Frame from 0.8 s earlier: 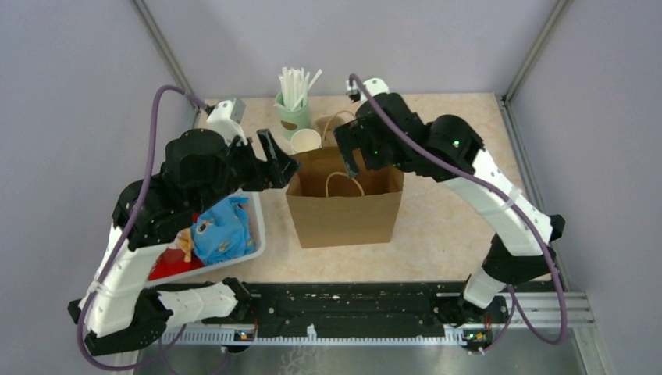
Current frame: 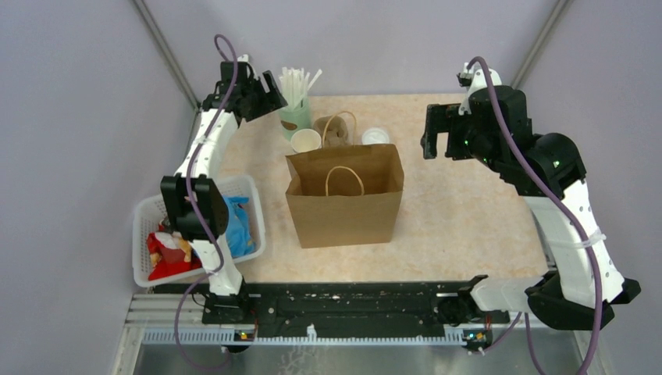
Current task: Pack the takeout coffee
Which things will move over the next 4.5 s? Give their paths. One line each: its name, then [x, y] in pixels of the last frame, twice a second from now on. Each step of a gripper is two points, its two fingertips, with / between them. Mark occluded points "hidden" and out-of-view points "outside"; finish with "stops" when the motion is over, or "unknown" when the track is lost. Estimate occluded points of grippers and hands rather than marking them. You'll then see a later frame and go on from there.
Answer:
white wrapped straw: [303, 95] [303, 95] [297, 91] [289, 85] [283, 79] [294, 91] [335, 155] hidden hidden hidden
robot's left gripper: [264, 111]/[286, 102] [276, 103]/[282, 101] [278, 100]/[278, 100] [272, 87]/[272, 87] [255, 61]/[255, 61] [264, 99]/[264, 99] [305, 137]/[305, 137] [304, 146]/[326, 150] [257, 102]/[289, 107] [242, 85]/[277, 90]
robot's right gripper: [424, 139]/[463, 136] [418, 137]/[456, 131] [414, 134]/[452, 129] [412, 130]/[449, 125] [418, 130]/[456, 125] [426, 131]/[464, 127] [441, 145]/[478, 144] [441, 153]/[476, 155] [458, 135]/[495, 137] [464, 120]/[502, 121]

